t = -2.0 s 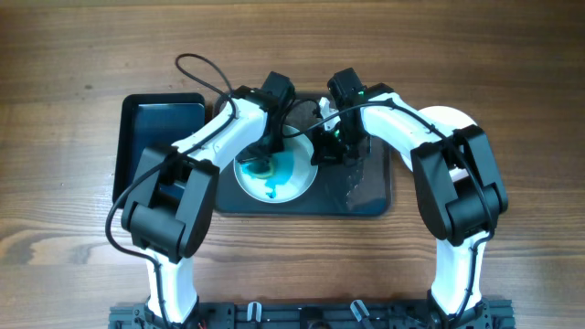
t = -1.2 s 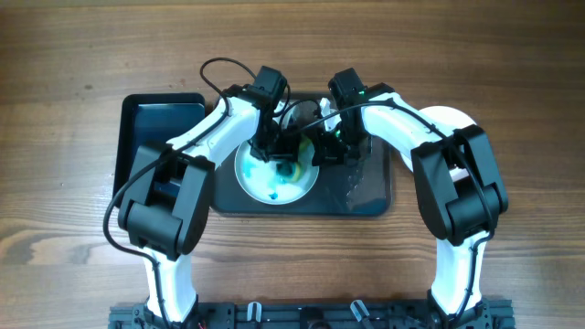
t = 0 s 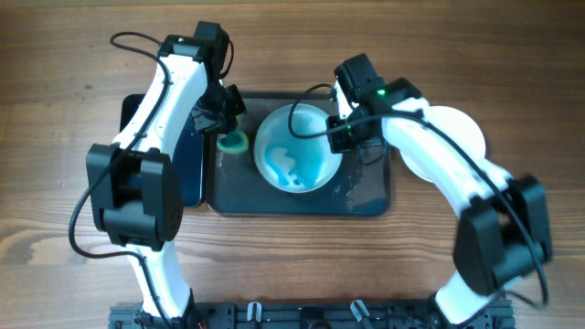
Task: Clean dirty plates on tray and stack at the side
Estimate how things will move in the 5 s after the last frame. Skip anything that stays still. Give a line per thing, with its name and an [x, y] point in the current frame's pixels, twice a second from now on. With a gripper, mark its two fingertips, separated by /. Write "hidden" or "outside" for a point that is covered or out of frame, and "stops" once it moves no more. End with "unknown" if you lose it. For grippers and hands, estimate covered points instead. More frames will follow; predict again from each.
white plate with blue smear: [298, 148] [352, 134] [348, 108] [327, 109] [292, 145] [284, 156] [282, 160] [283, 156] [290, 146] [298, 136] [296, 138]
green and yellow sponge: [233, 135] [233, 135] [233, 135] [233, 135] [233, 135] [233, 135] [233, 135] [234, 135] [240, 135] [268, 136] [277, 149]
robot's left gripper: [231, 131]/[232, 131] [231, 132]/[231, 131] [231, 131]/[231, 131] [231, 131]/[231, 131] [231, 131]/[231, 131] [231, 131]/[231, 131] [231, 131]/[232, 130] [231, 130]/[232, 130] [239, 132]/[239, 132] [267, 130]/[268, 130] [276, 146]/[276, 146]
robot's right gripper: [341, 143]/[342, 143] [391, 130]/[391, 130] [386, 112]/[386, 112] [367, 115]/[367, 115] [330, 147]/[330, 147] [307, 152]/[329, 149] [309, 138]/[322, 134] [310, 141]/[310, 140] [337, 151]/[337, 151] [336, 145]/[337, 145] [335, 145]/[335, 145]

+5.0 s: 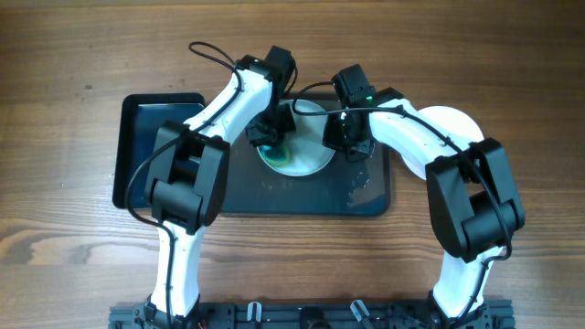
white plate with blue smear: [296, 138] [295, 138] [294, 137] [292, 139] [290, 140] [290, 144] [324, 133] [343, 117] [359, 103] [332, 134] [434, 96]
green and yellow sponge: [277, 149] [290, 156] [276, 152] [251, 141] [236, 133] [234, 131] [242, 129] [253, 127] stops
robot's left gripper: [276, 146]/[276, 146] [293, 154]/[293, 154] [263, 147]/[263, 147] [246, 136]/[246, 136] [230, 126]/[230, 126] [229, 125]/[229, 125] [238, 122]/[239, 122] [254, 119]/[255, 119] stops
robot's right gripper: [335, 145]/[335, 145] [334, 145]/[335, 145] [332, 146]/[332, 146] [331, 147]/[331, 147] [322, 142]/[330, 143] [324, 147]/[324, 147] [368, 139]/[368, 139] [387, 120]/[387, 120] [392, 105]/[392, 105] [374, 128]/[375, 128] [474, 121]/[474, 121]

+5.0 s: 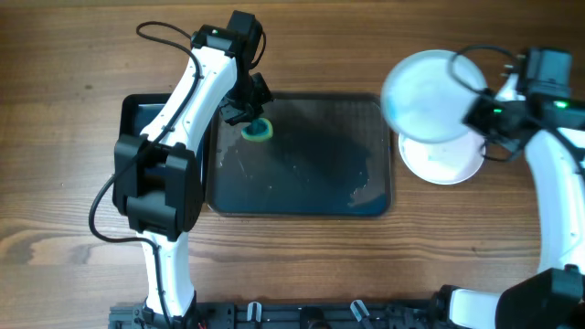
white plate with blue smear: [434, 96] [452, 125] [443, 141] stops
green and yellow sponge: [257, 125] [257, 125] [250, 127] [216, 125] [177, 136] [160, 146] [166, 145] stops
robot's left gripper: [254, 118]/[254, 118] [254, 118]/[254, 118] [251, 126]/[251, 126] [213, 117]/[214, 117] [172, 134]/[172, 134] [152, 142]/[162, 139] [151, 144]/[169, 140] [148, 127]/[194, 108] stops
robot's right gripper: [474, 121]/[474, 121] [488, 148]/[488, 149] [476, 154]/[485, 160] [438, 127]/[456, 134] [410, 124]/[429, 128] [410, 124]/[429, 128] [408, 131]/[428, 134] [423, 128]/[452, 129] [430, 143]/[486, 140] [433, 119]/[490, 117] [428, 148]/[486, 137]

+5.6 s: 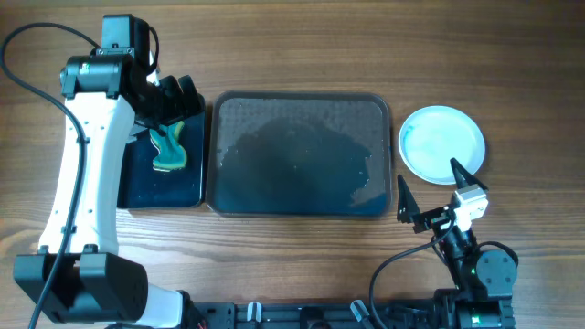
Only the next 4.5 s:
robot's left gripper: [150, 127]/[196, 108] [150, 127]/[196, 108] [150, 127]/[196, 108] [151, 87]/[197, 69] [138, 157]/[186, 151] [142, 165]/[191, 163] [154, 176]/[201, 174] stops

